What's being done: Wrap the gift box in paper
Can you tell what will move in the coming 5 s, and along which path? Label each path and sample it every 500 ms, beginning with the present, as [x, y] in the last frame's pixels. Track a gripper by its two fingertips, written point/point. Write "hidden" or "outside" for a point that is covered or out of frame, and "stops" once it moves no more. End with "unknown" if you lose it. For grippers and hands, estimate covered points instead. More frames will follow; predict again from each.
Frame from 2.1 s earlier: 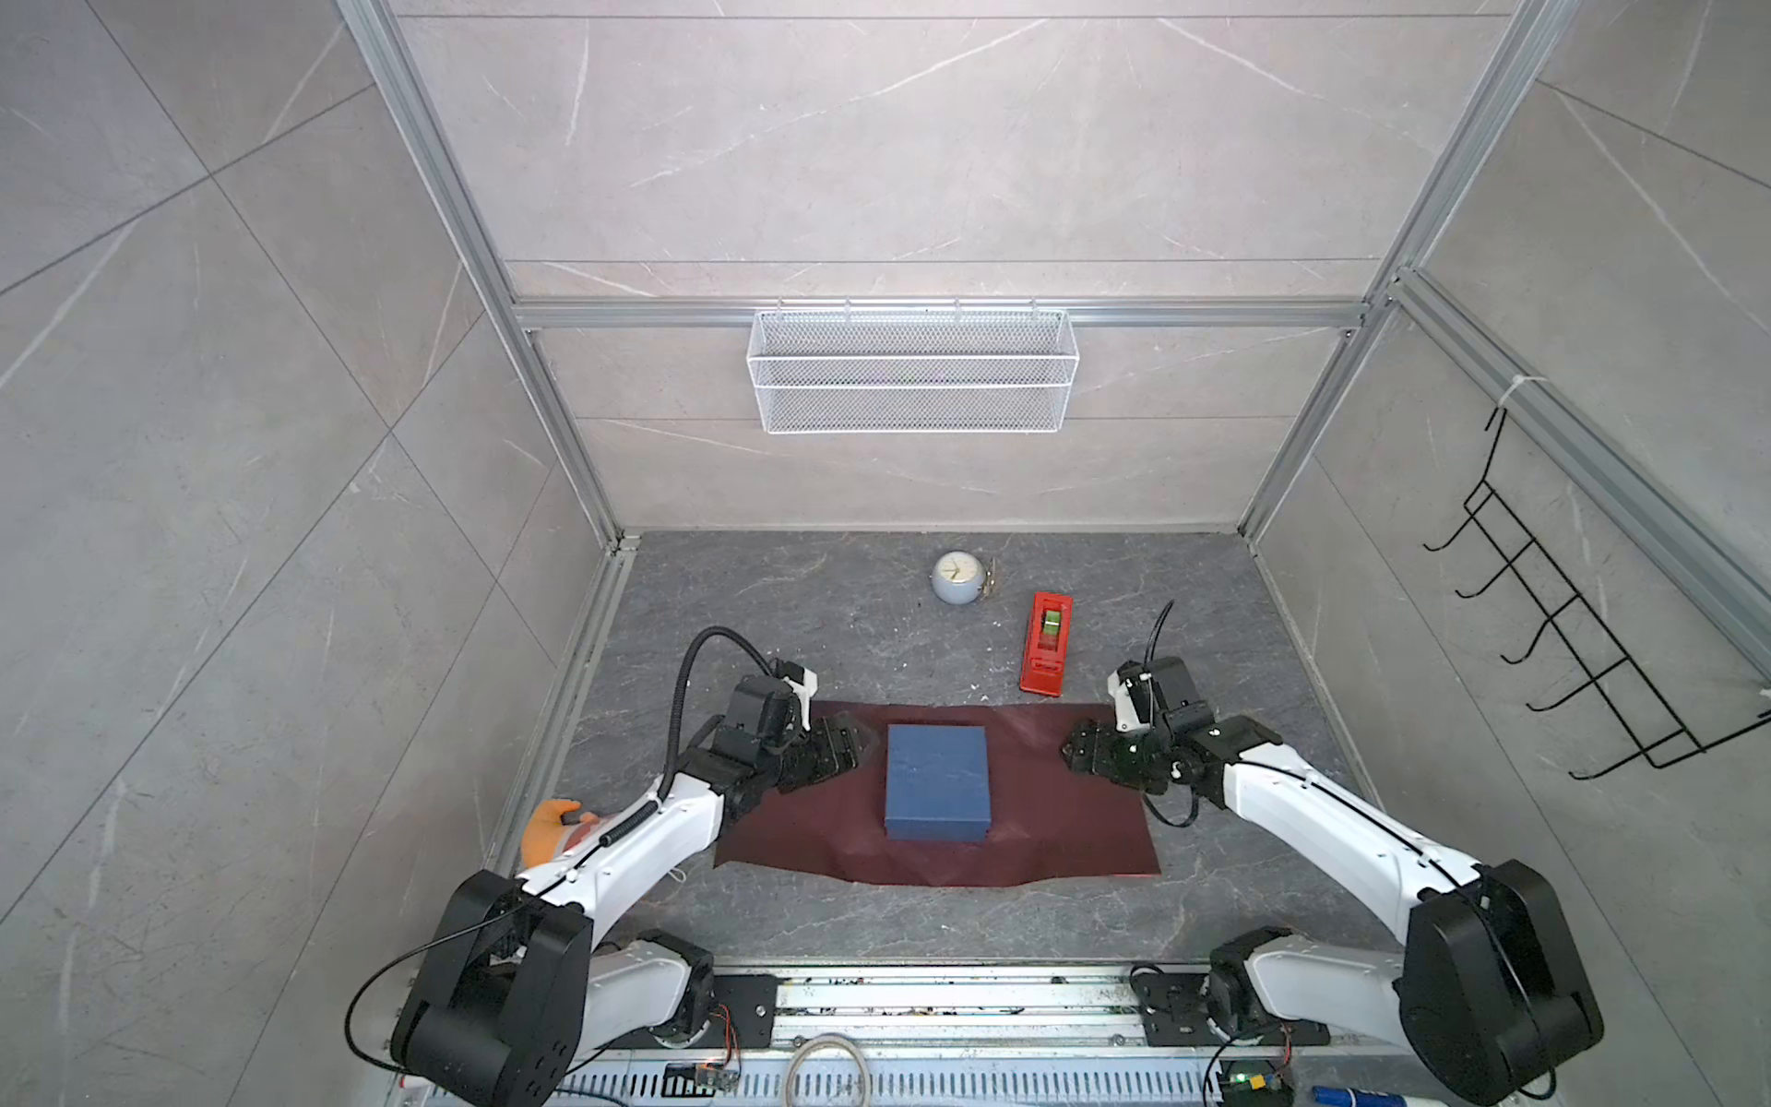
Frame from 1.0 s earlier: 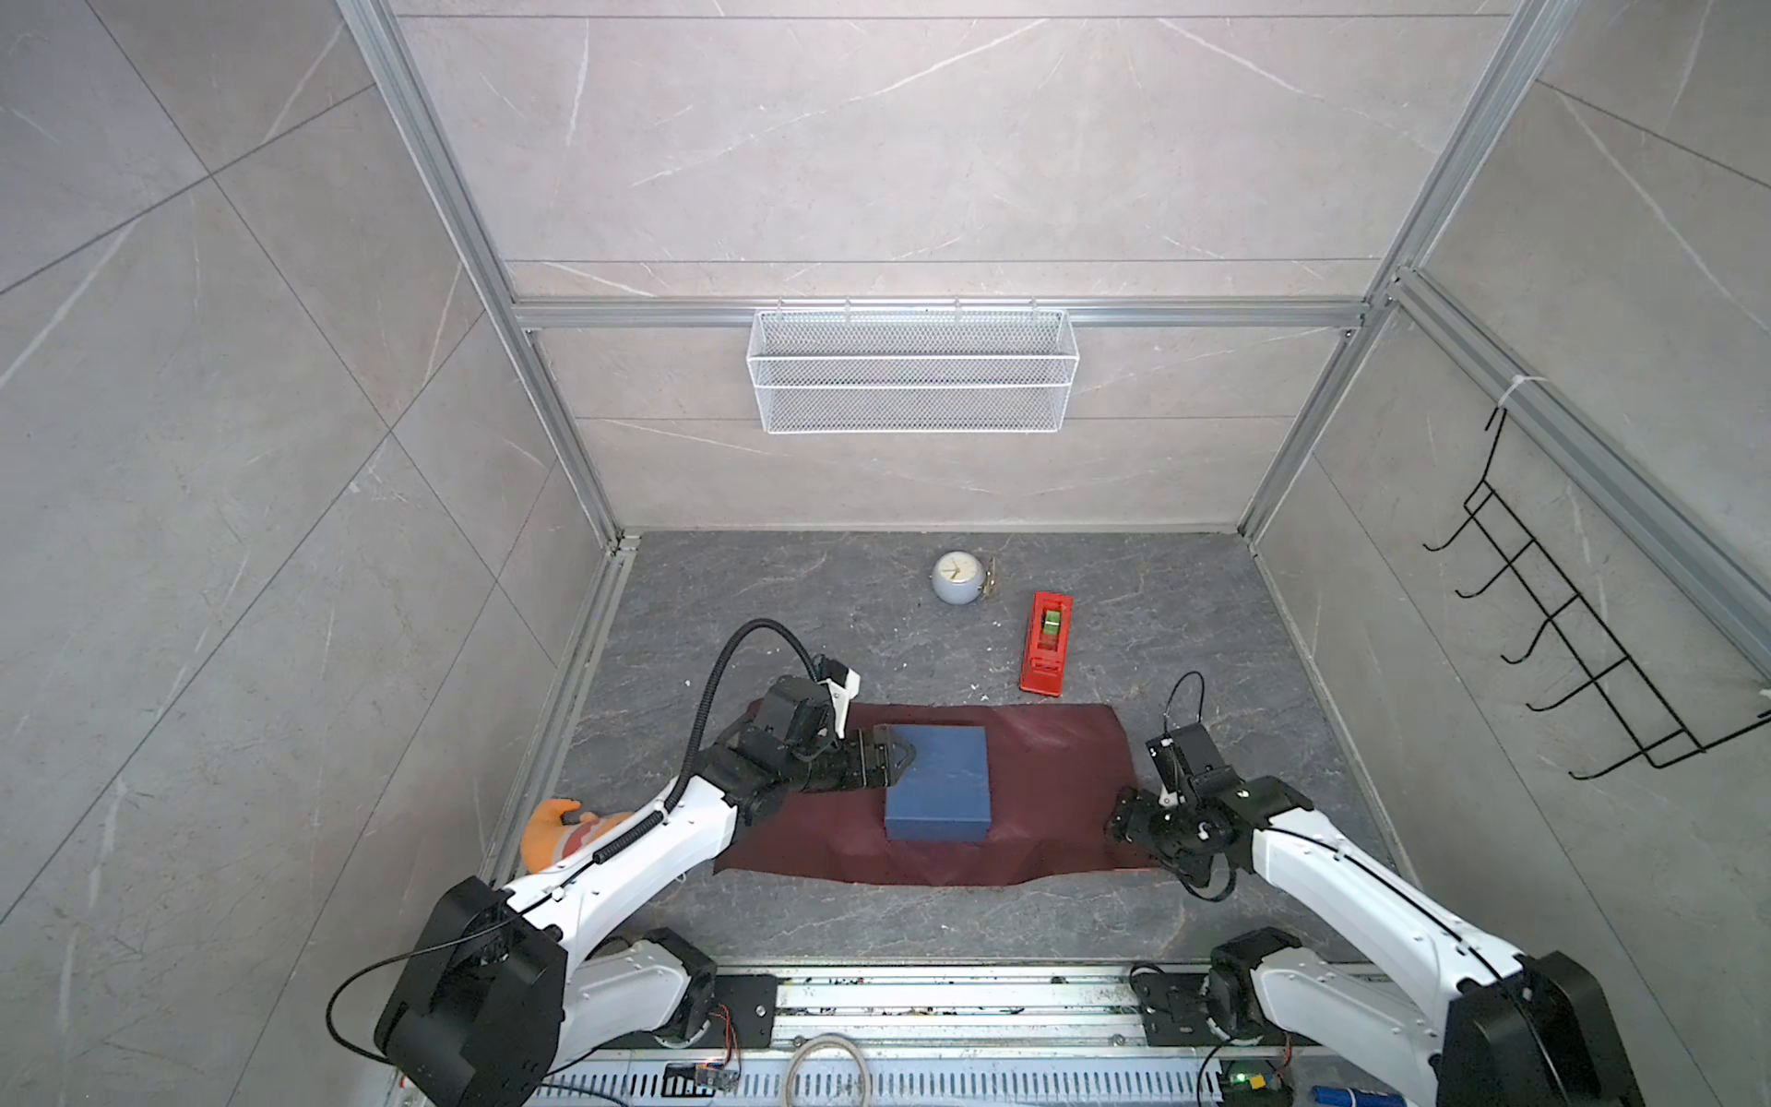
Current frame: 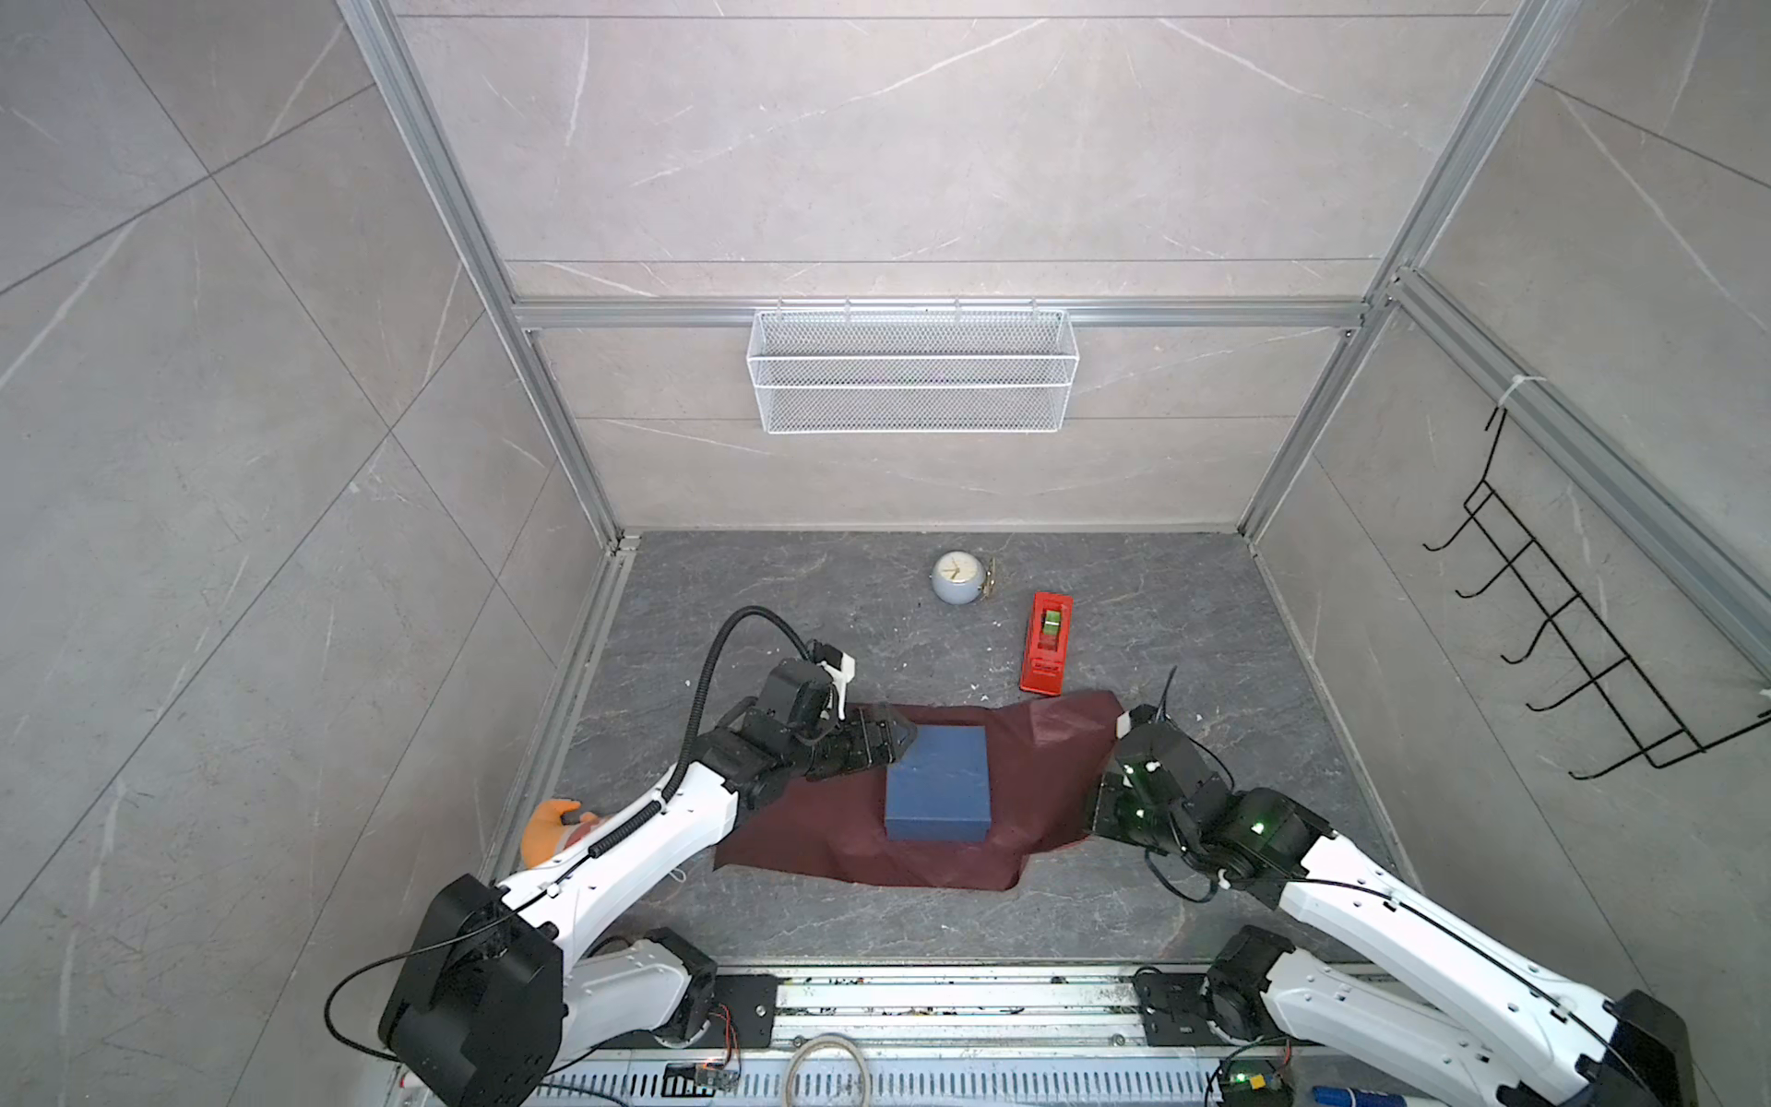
red wrapping paper: [921, 792] [892, 788] [879, 786] stops
robot's left gripper: [866, 746]/[913, 732] [895, 753]/[941, 733] [936, 739]/[970, 720] [957, 735]/[968, 731] [953, 736]/[953, 736] [926, 746]/[927, 746] [904, 749]/[904, 749] [896, 754]/[896, 754] stops
robot's right gripper: [1086, 799]/[1089, 799] [983, 786]/[986, 786] [956, 789]/[959, 788] [951, 791]/[956, 791] [931, 798]/[983, 784] [990, 734]/[1042, 733] [978, 747]/[1031, 752] [965, 752]/[1018, 757] [958, 748]/[1010, 753] [944, 718]/[989, 734] [939, 682]/[978, 704]

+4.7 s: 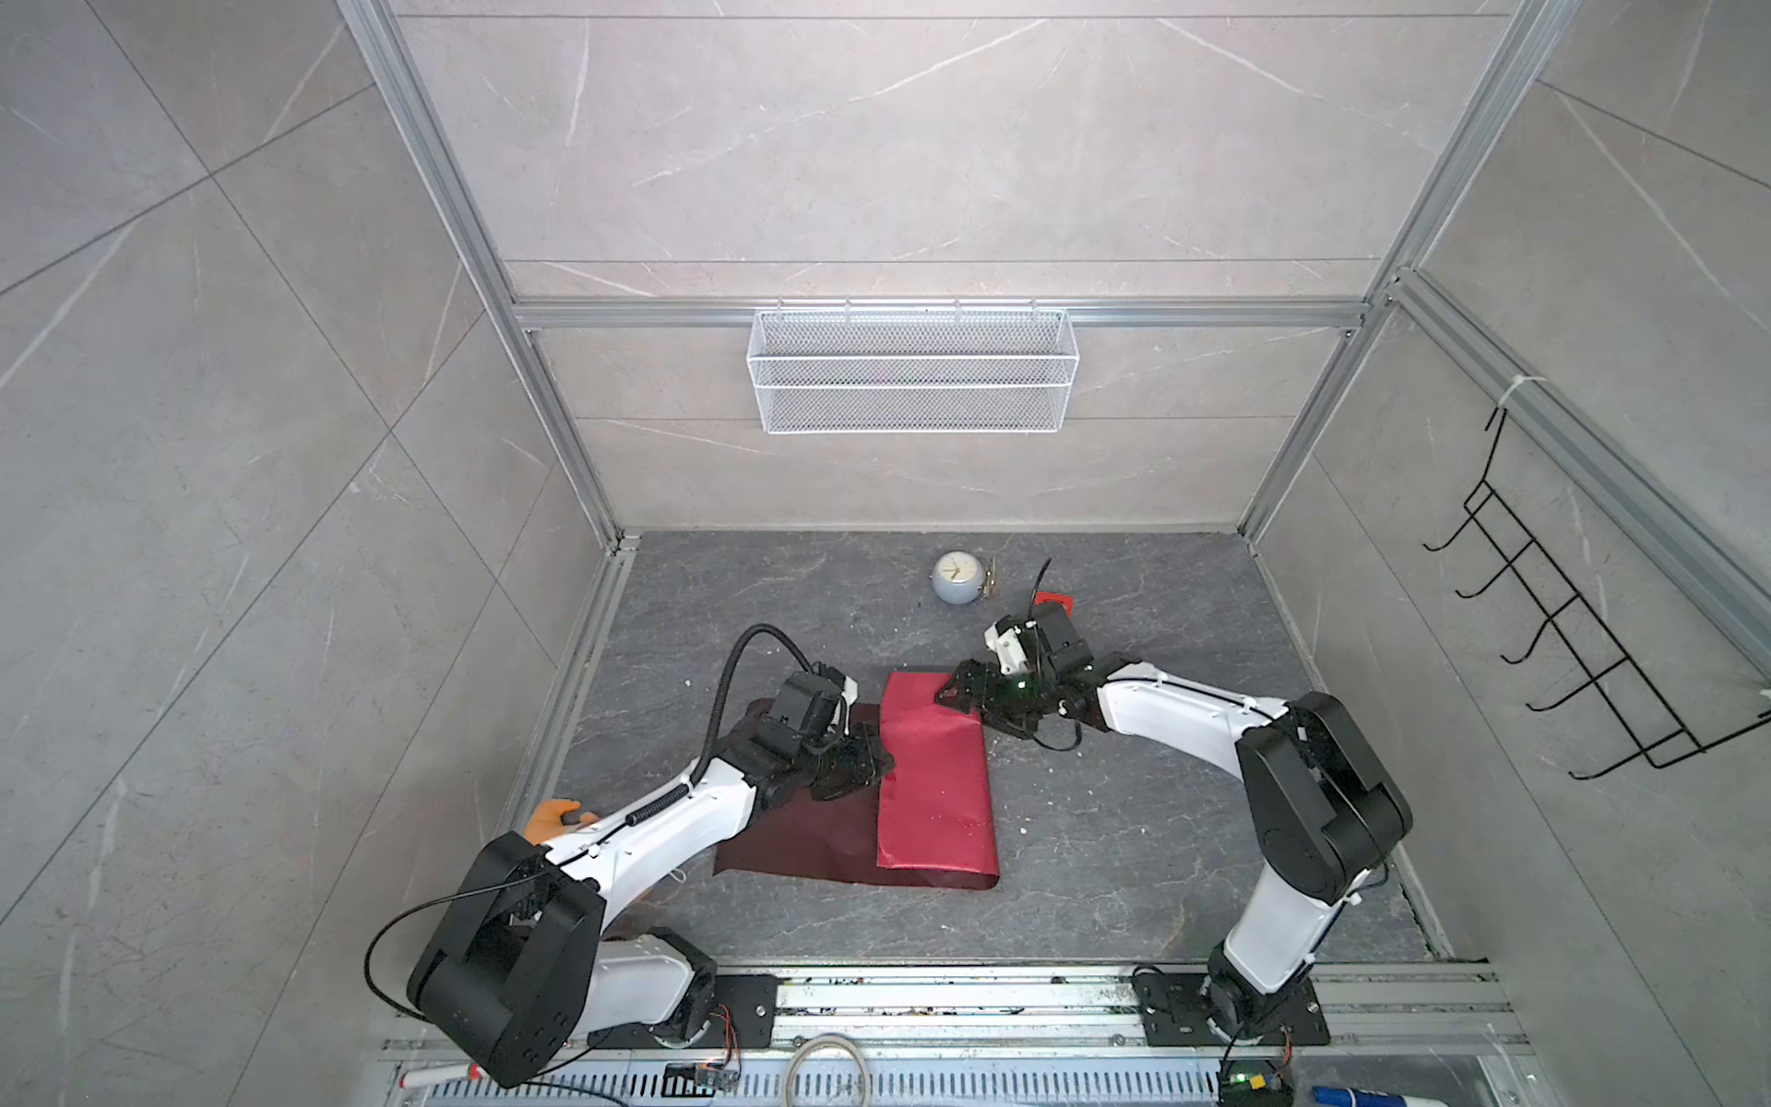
robot's left gripper: [890, 762]/[890, 762] [890, 762]/[890, 762] [888, 761]/[889, 761] [883, 759]/[884, 759] [880, 758]/[880, 758] [876, 765]/[876, 764] [855, 772]/[880, 762] [871, 771]/[906, 758] [890, 771]/[905, 764] [918, 765]/[931, 760] [920, 765]/[931, 760]
robot's right gripper: [937, 699]/[979, 718] [951, 682]/[992, 704] [957, 726]/[1002, 741] [951, 743]/[997, 754] [951, 752]/[998, 761] [951, 759]/[999, 767] [950, 760]/[998, 767] [948, 759]/[996, 766] [946, 753]/[995, 756] [991, 739]/[1042, 744] [985, 746]/[1030, 754]

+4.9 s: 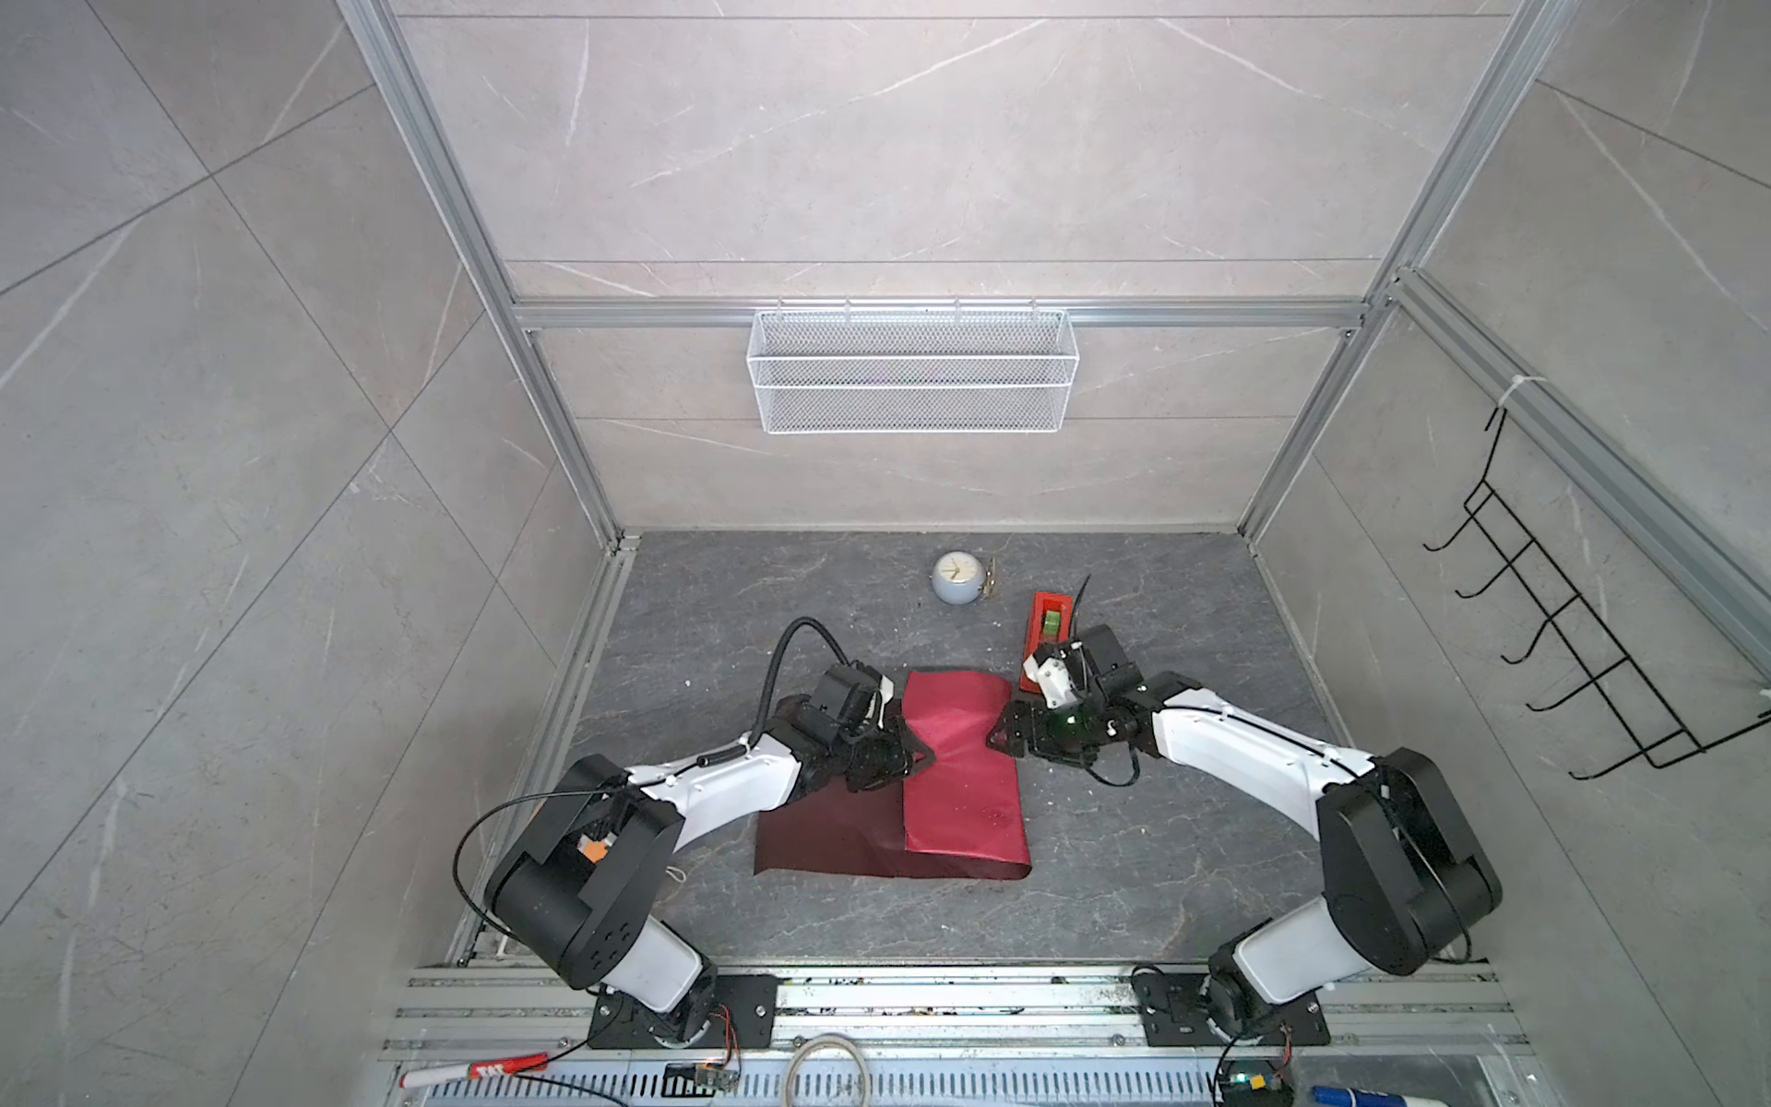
robot's left gripper: [920, 765]/[931, 760] [905, 771]/[935, 758] [837, 753]/[885, 736] [742, 849]/[795, 811] [773, 811]/[805, 778] [772, 789]/[793, 765] [781, 781]/[788, 772] [784, 768]/[784, 768] [783, 766]/[788, 761] [782, 768]/[782, 767] [816, 759]/[816, 759]

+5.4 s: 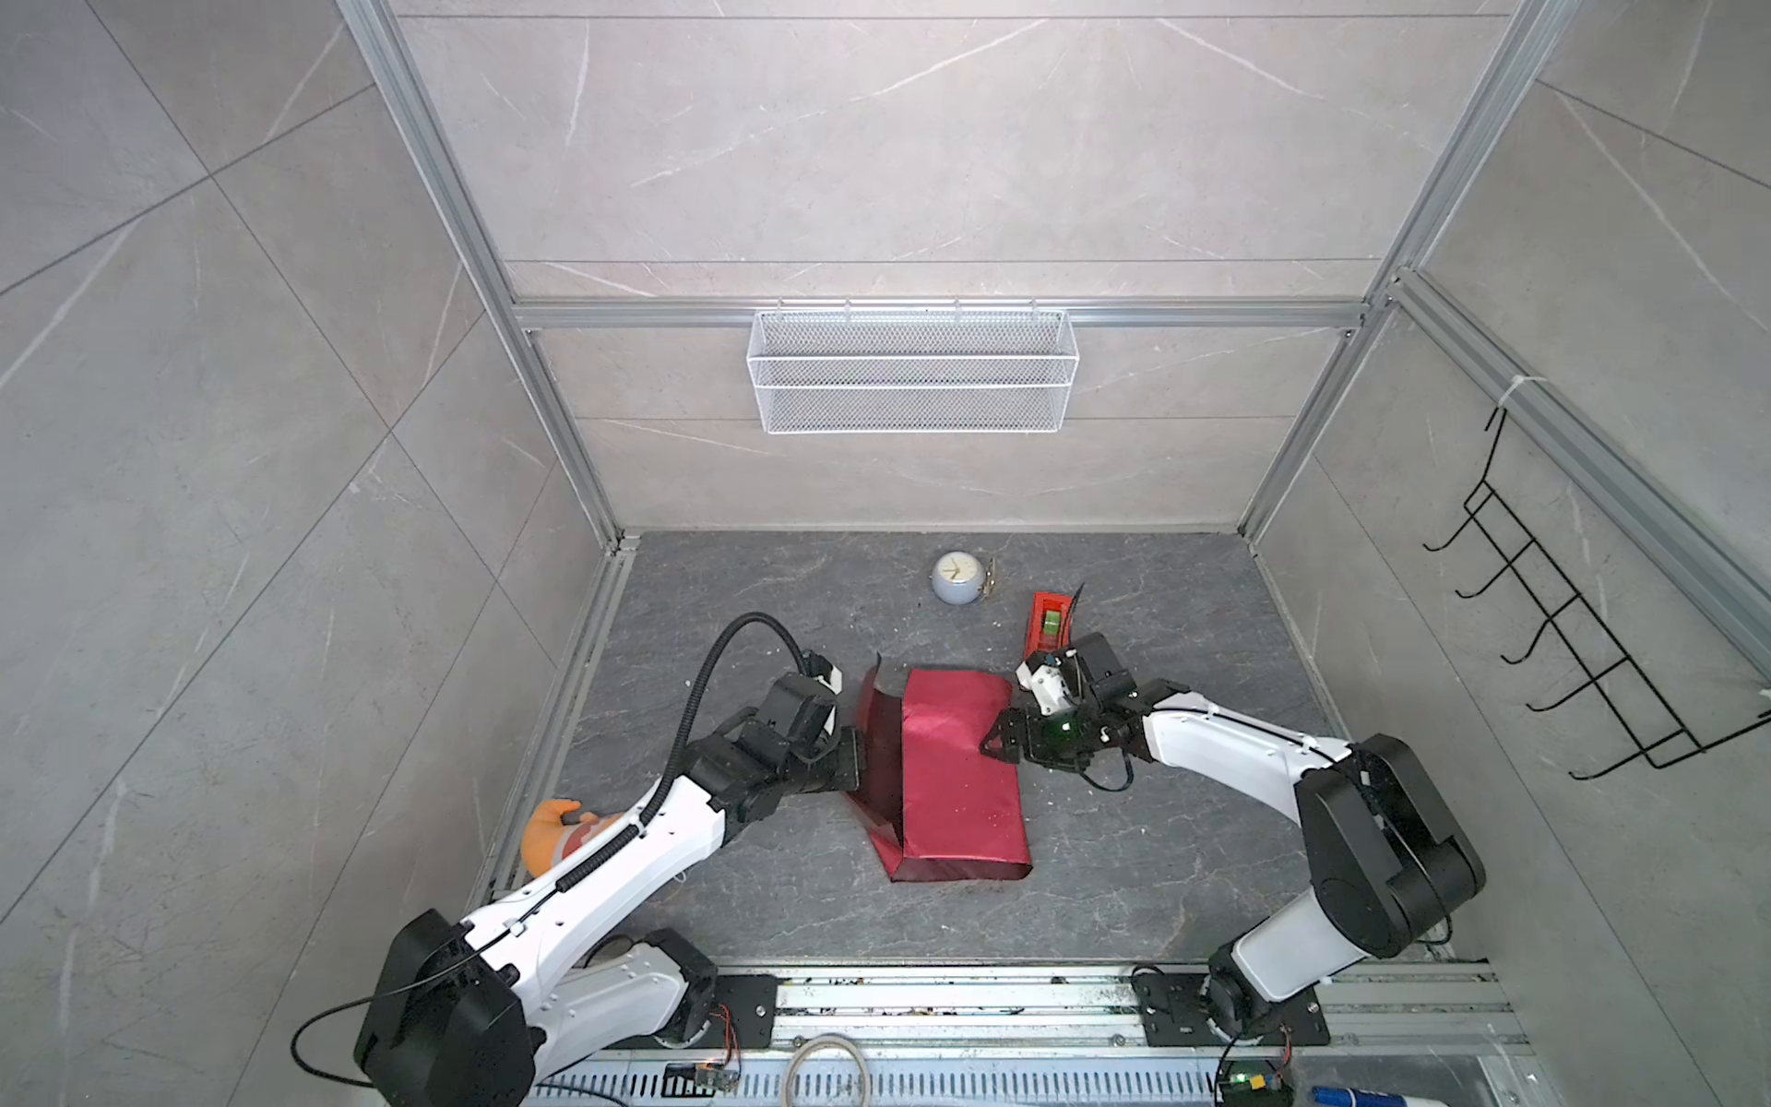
robot's left gripper: [858, 754]/[859, 754] [860, 747]/[861, 747] [880, 752]/[880, 752] [891, 754]/[893, 755] [916, 764]/[923, 767] [928, 774]/[936, 776] [945, 767]/[952, 769] [963, 755]/[968, 756] stops

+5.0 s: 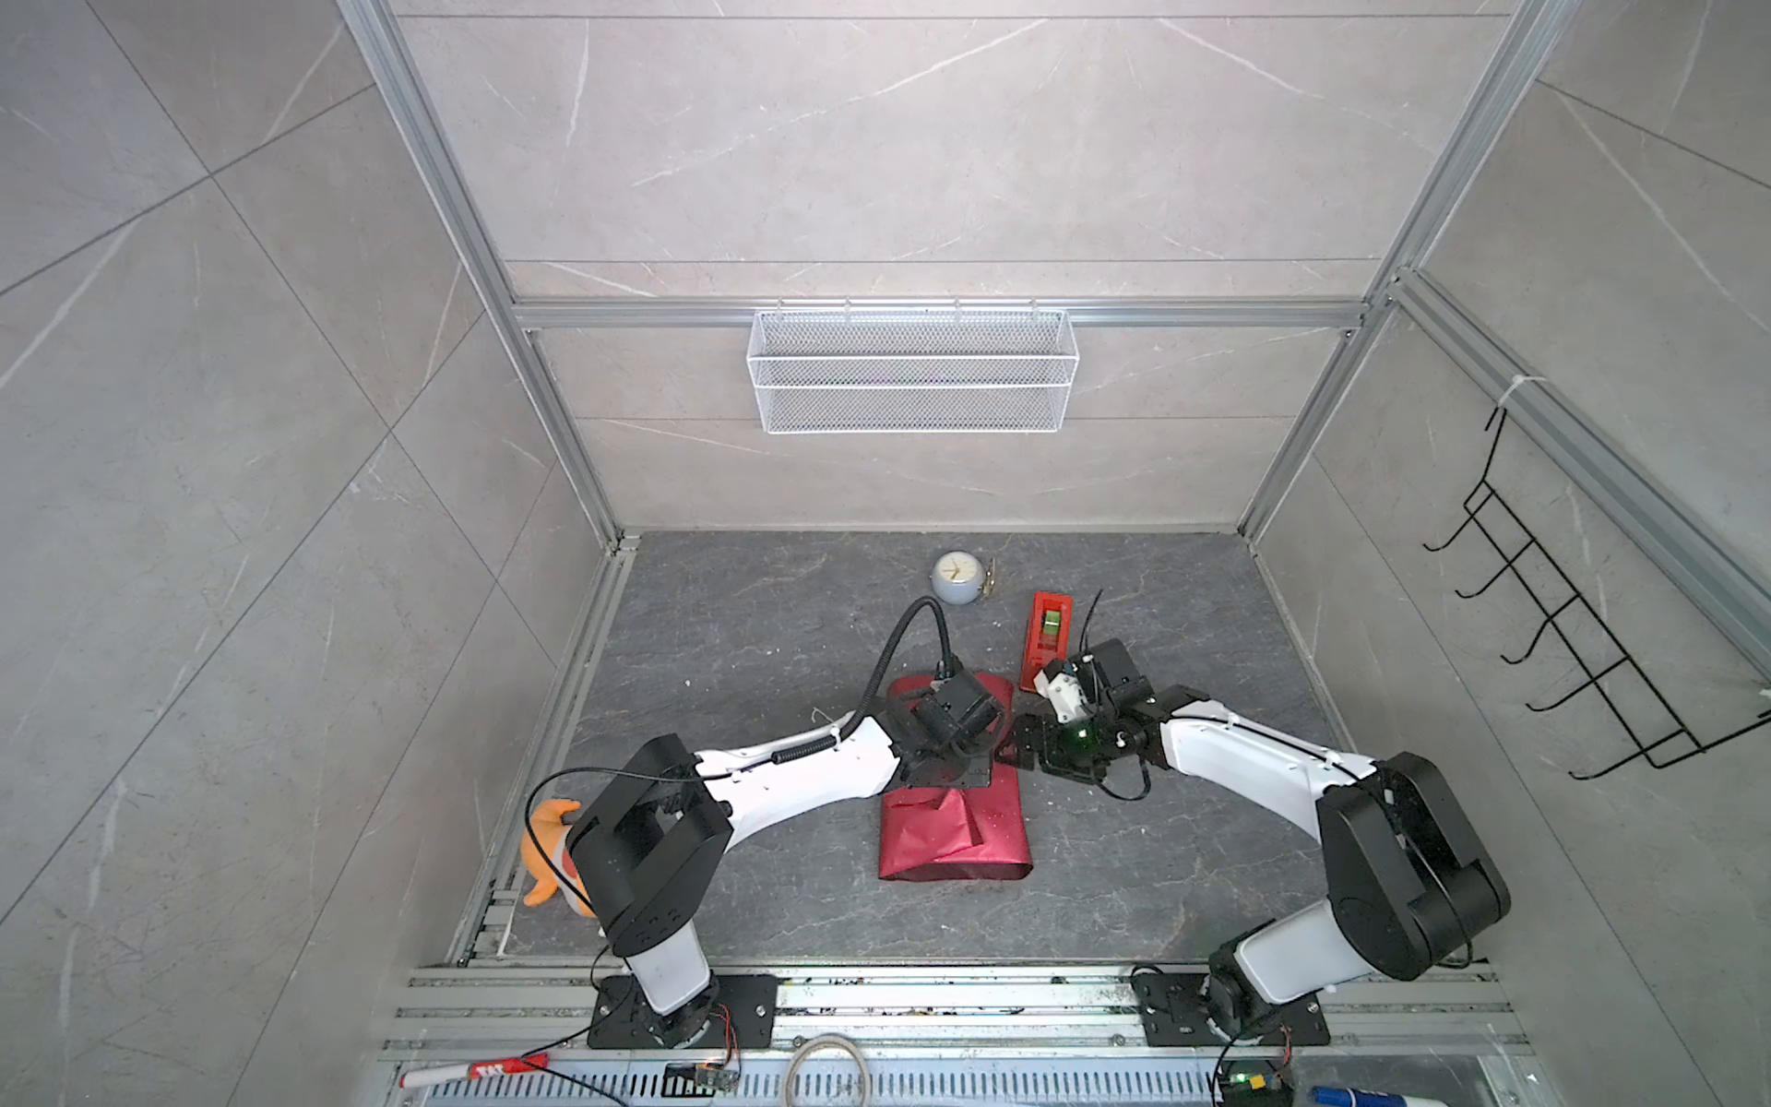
robot's left gripper: [967, 764]/[969, 764] [988, 754]/[988, 754] [986, 757]/[986, 757] [986, 756]/[986, 756] [1002, 746]/[1003, 746] stops

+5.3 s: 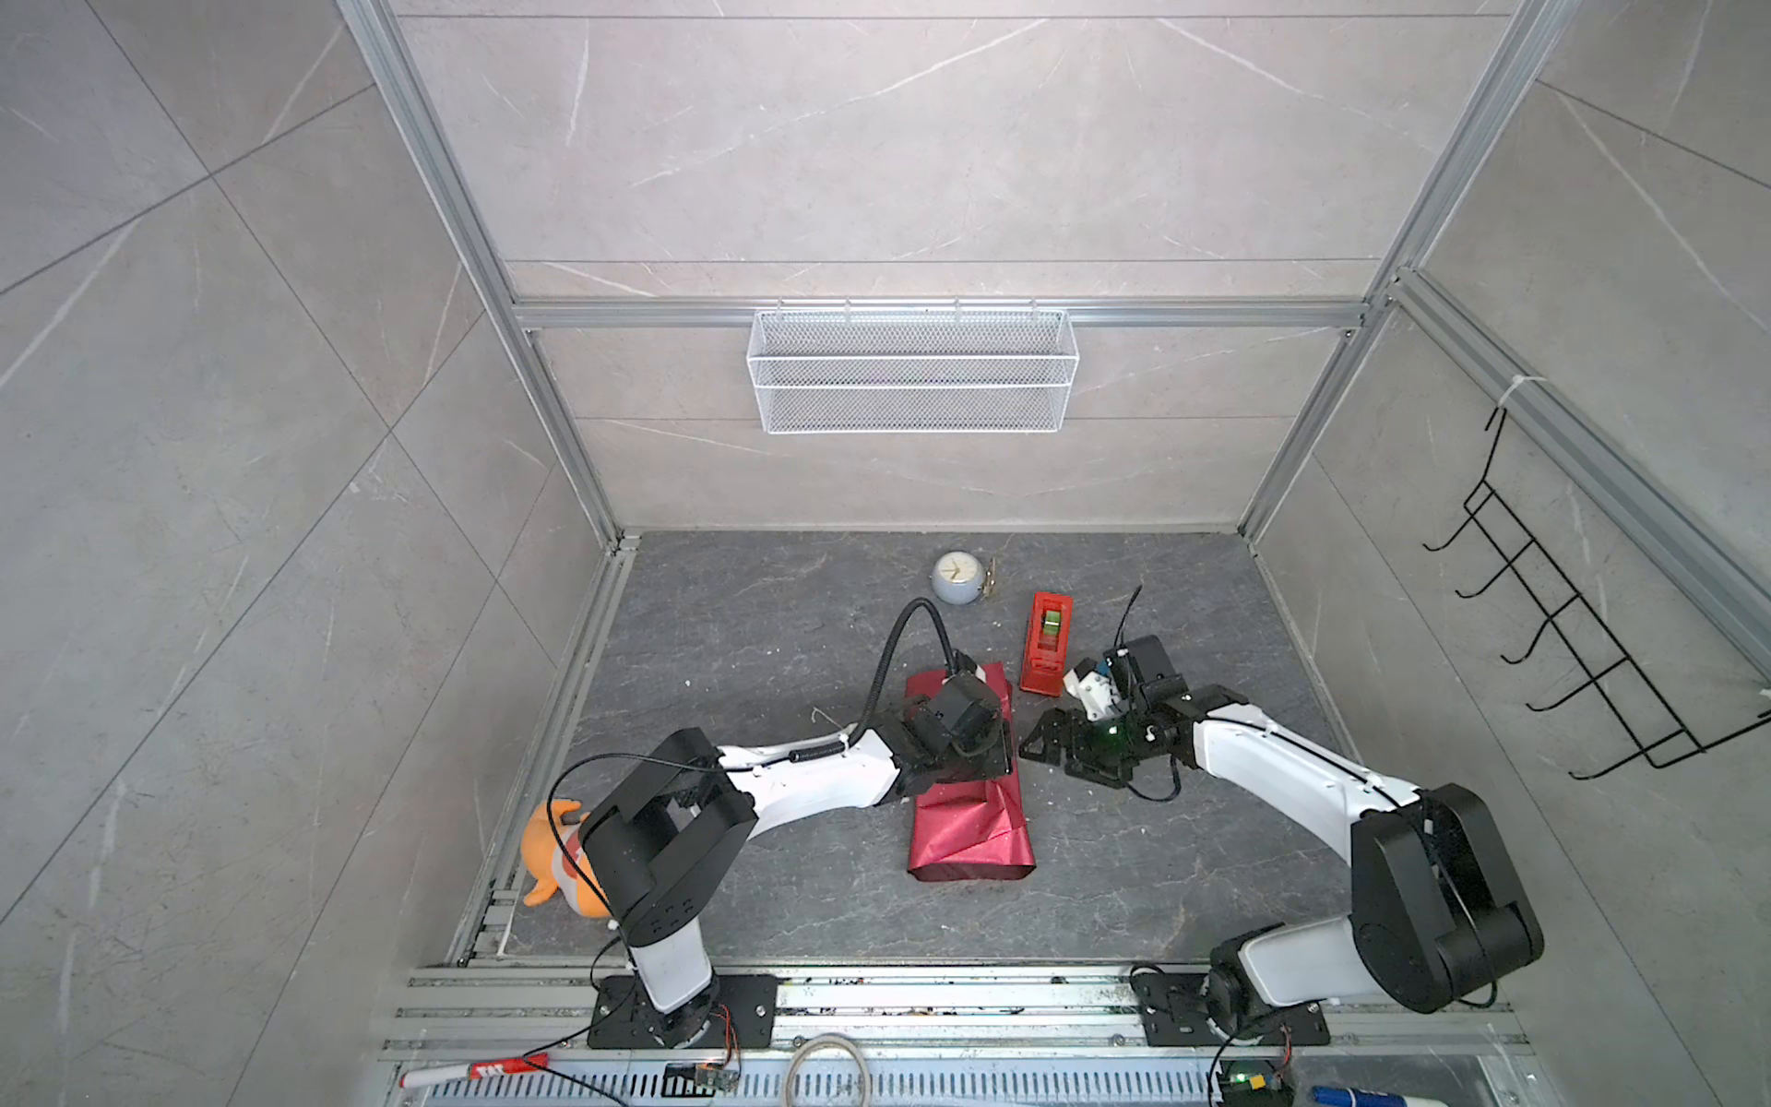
robot's left gripper: [1005, 754]/[1005, 754] [1005, 754]/[1005, 754] [1005, 754]/[1005, 754] [1002, 754]/[1018, 752] [965, 753]/[1005, 751] [884, 772]/[941, 767] [897, 765]/[952, 762] [899, 763]/[954, 761] stops
robot's right gripper: [1021, 753]/[1065, 770] [1004, 719]/[1044, 740] [995, 726]/[1034, 746] [995, 728]/[1034, 744] [995, 728]/[1034, 744] [995, 728]/[1034, 743] [1001, 729]/[1043, 744] [1000, 763]/[1045, 771] [999, 764]/[1043, 771] [1001, 761]/[1048, 769] [1063, 642]/[1098, 666]

